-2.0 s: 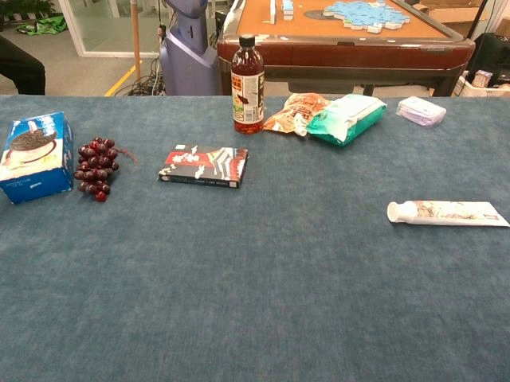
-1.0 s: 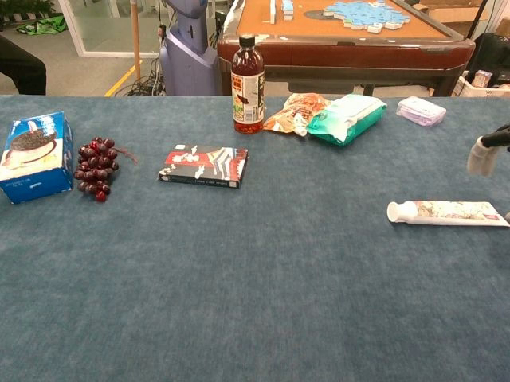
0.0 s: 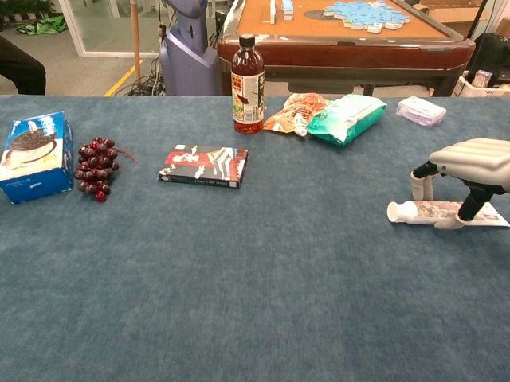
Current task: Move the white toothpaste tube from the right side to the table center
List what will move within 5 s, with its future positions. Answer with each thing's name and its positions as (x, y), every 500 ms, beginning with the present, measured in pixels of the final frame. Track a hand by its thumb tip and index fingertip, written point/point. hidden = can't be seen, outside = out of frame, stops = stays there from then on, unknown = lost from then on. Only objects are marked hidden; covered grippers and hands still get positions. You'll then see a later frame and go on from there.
white floral toothpaste tube: (446, 213) (448, 214) (443, 209) (426, 191) (397, 181) (365, 179) (327, 176) (299, 181) (280, 184) (273, 185) (271, 186)
left robot hand: outside outside outside outside outside (7, 167)/(66, 84) (45, 202)/(141, 125) (85, 224)/(186, 160) (105, 235)/(205, 177) (111, 243)/(210, 188) (114, 250)/(213, 198)
right robot hand: (436, 226)/(418, 199) (437, 229)/(423, 202) (427, 221)/(414, 194) (402, 197)/(390, 168) (374, 191)/(354, 162) (347, 196)/(317, 170) (310, 194)/(279, 169) (282, 200)/(252, 175) (262, 204)/(233, 179) (255, 206)/(226, 180) (253, 208)/(222, 182)

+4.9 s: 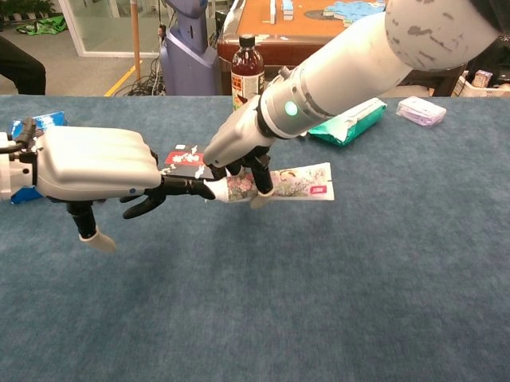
white floral toothpaste tube: (271, 185) (272, 189) (273, 191) (277, 192) (278, 192) (278, 188) (276, 186) (287, 185) (321, 188) (329, 203) (324, 210)
left robot hand: (114, 249)/(214, 197) (112, 252)/(213, 201) (112, 252)/(214, 202) (114, 247)/(216, 201) (112, 250)/(215, 203) (109, 252)/(212, 204) (103, 252)/(202, 202) (88, 248)/(185, 196) (64, 241)/(160, 184) (55, 234)/(146, 170) (21, 202)/(89, 128)
right robot hand: (253, 207)/(222, 181) (253, 212)/(222, 185) (255, 213)/(224, 187) (259, 214)/(227, 188) (257, 215)/(226, 189) (256, 213)/(227, 188) (256, 210)/(226, 184) (268, 208)/(239, 182) (304, 209)/(275, 184) (328, 199)/(276, 165) (389, 154)/(343, 117)

